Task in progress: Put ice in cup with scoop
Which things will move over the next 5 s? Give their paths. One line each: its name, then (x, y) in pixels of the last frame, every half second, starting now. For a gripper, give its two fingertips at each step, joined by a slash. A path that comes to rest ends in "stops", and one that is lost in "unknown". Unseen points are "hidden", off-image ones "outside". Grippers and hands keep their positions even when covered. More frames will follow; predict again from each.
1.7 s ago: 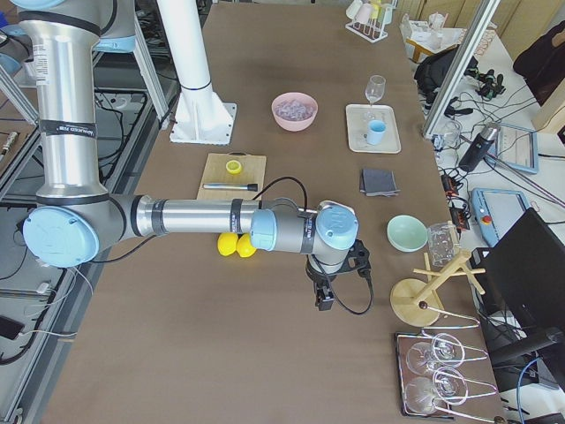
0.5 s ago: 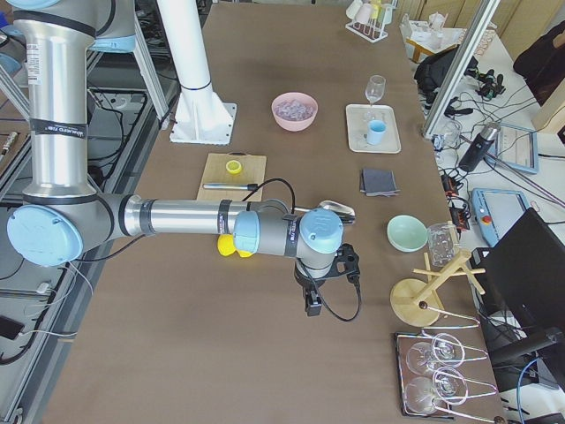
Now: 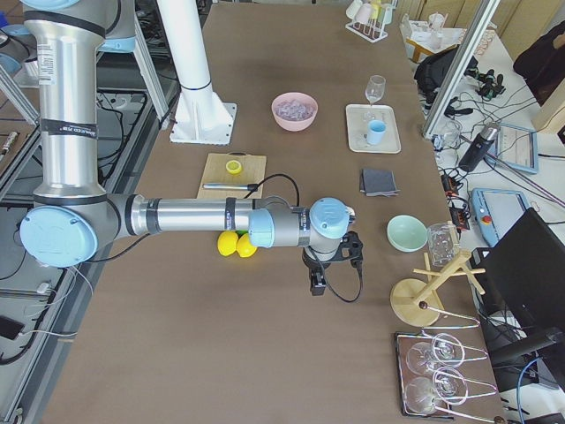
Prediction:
metal ice scoop: (330, 212) (330, 212) (330, 212) (330, 212) (330, 212) (330, 212) (331, 207) (334, 194) (337, 181) (333, 166) (323, 148)
robot's left gripper: outside/(313, 6) (317, 4)/(316, 11) (322, 17)/(318, 23) (324, 38)/(315, 42) (319, 47)/(309, 49) (318, 52)/(306, 53) (311, 64)/(297, 62) (309, 76)/(292, 74) (299, 89)/(281, 88) (301, 98)/(283, 98) (305, 105)/(288, 105)
robot's right gripper: (309, 261)/(313, 291) (314, 231)/(316, 258) (312, 203)/(312, 227) (308, 196)/(309, 217) (303, 202)/(304, 223) (304, 204)/(304, 223) (304, 206)/(304, 217) (304, 205)/(304, 210) (310, 190)/(312, 194) (313, 178)/(316, 182) (305, 163)/(310, 165)

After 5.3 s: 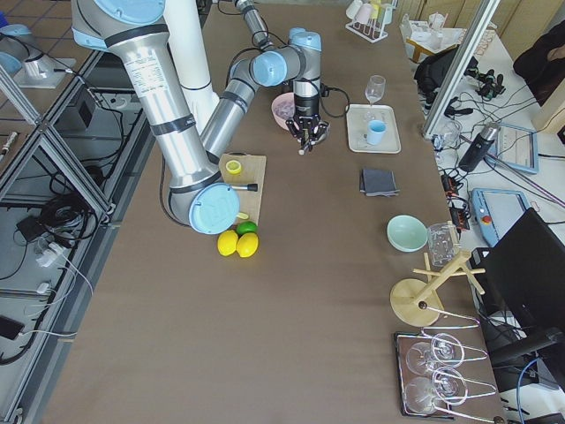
metal ice scoop: (314, 134) (305, 122) (296, 110) (293, 106) (295, 107) (297, 108) stops
robot's right gripper: (304, 150)/(310, 151) (306, 131)/(312, 132) (293, 114)/(299, 114) (288, 116)/(293, 117) (293, 114)/(298, 114) (296, 117)/(301, 117) (296, 120)/(302, 120) (299, 121)/(304, 122) (301, 119)/(306, 120) (301, 116)/(306, 117) (298, 112)/(304, 112)

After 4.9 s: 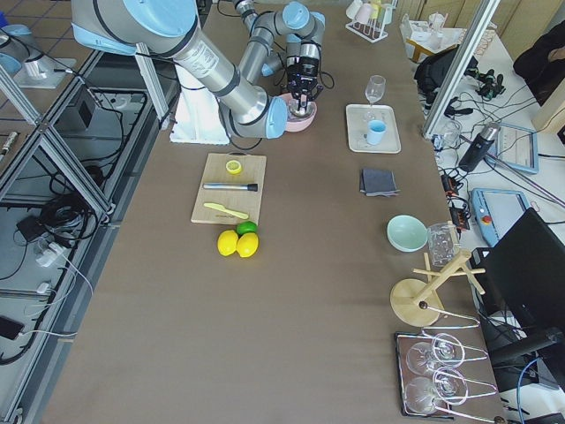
robot's right gripper: (299, 112)/(304, 113) (298, 113)/(303, 114) (297, 113)/(302, 114) (293, 112)/(298, 113) (293, 113)/(298, 114) (295, 115)/(300, 115) (295, 116)/(300, 117) (292, 120)/(297, 121) stops

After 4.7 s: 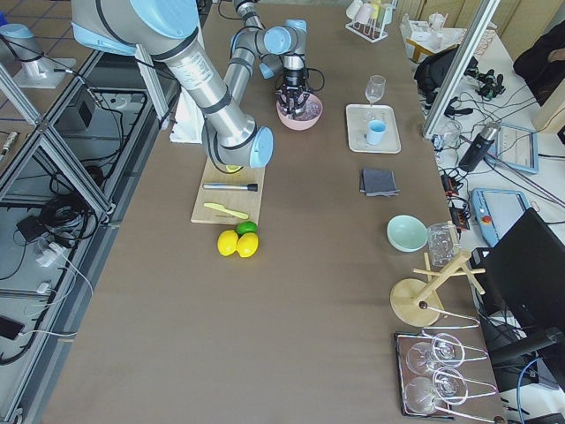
metal ice scoop: (294, 106) (294, 106) (295, 107) (295, 106) (296, 105) (296, 105) (299, 99) (302, 90) (305, 81) (308, 69) (309, 67)
robot's left gripper: (306, 114)/(288, 114) (305, 114)/(287, 114) (305, 114)/(287, 114) (305, 114)/(287, 114) (305, 112)/(287, 112) (304, 109)/(286, 109) (304, 110)/(286, 110) (304, 110)/(286, 110) (308, 106)/(291, 106) (313, 94)/(296, 95) (315, 91)/(298, 93)
robot's right gripper: (288, 118)/(293, 119) (289, 120)/(294, 121) (291, 120)/(296, 120) (292, 120)/(296, 120) (293, 119)/(297, 120) (292, 118)/(296, 119) (291, 114)/(296, 115) (289, 112)/(293, 113) (296, 100)/(300, 102) (299, 87)/(304, 89) (305, 78)/(309, 79)

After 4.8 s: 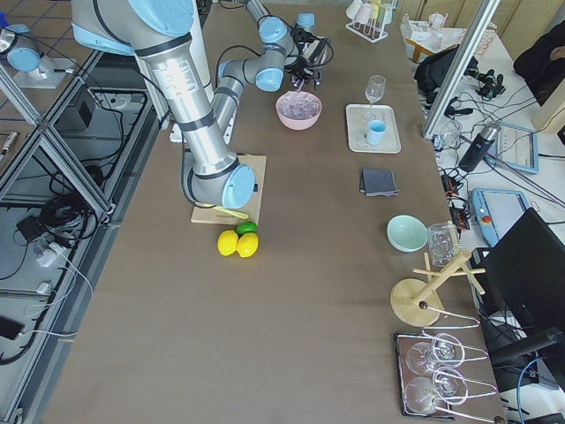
metal ice scoop: (310, 62) (307, 76) (304, 89) (302, 103) (301, 104) (300, 106) stops
robot's left gripper: (314, 93)/(297, 94) (315, 90)/(299, 91) (315, 90)/(299, 91) (315, 90)/(298, 91) (315, 90)/(298, 91) (314, 96)/(297, 96) (312, 100)/(294, 100) (305, 105)/(287, 104) stops
robot's right gripper: (303, 81)/(307, 82) (307, 79)/(311, 80) (299, 98)/(303, 100) (288, 114)/(292, 116) (279, 116)/(284, 119) (285, 112)/(290, 114) (287, 113)/(292, 115) (285, 110)/(289, 112) (284, 111)/(289, 113) (287, 116)/(292, 118) (290, 119)/(294, 121)

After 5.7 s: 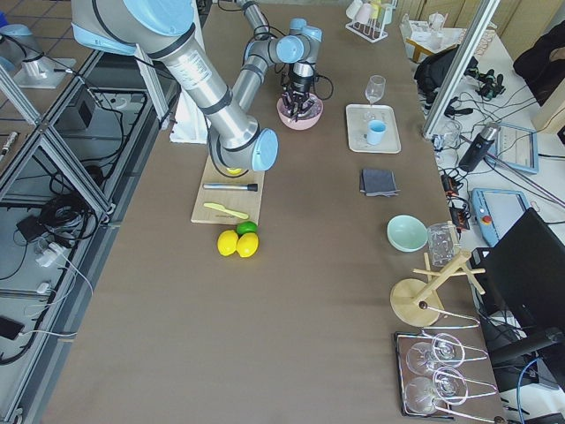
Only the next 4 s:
metal ice scoop: (297, 108) (298, 108) (300, 108) (302, 108) (303, 106) (306, 104) (308, 99) (317, 95) (329, 94)
robot's left gripper: (305, 99)/(287, 98) (309, 98)/(291, 99) (309, 100)/(291, 100) (308, 101)/(290, 101) (308, 102)/(290, 102) (308, 102)/(290, 102) (308, 102)/(290, 103) (312, 99)/(294, 99) (319, 80)/(302, 81)
robot's right gripper: (291, 120)/(295, 122) (292, 124)/(297, 125) (294, 121)/(299, 122) (297, 118)/(301, 119) (299, 116)/(303, 118) (300, 114)/(304, 116) (298, 112)/(302, 113) (302, 115)/(306, 116) (315, 112)/(319, 114)

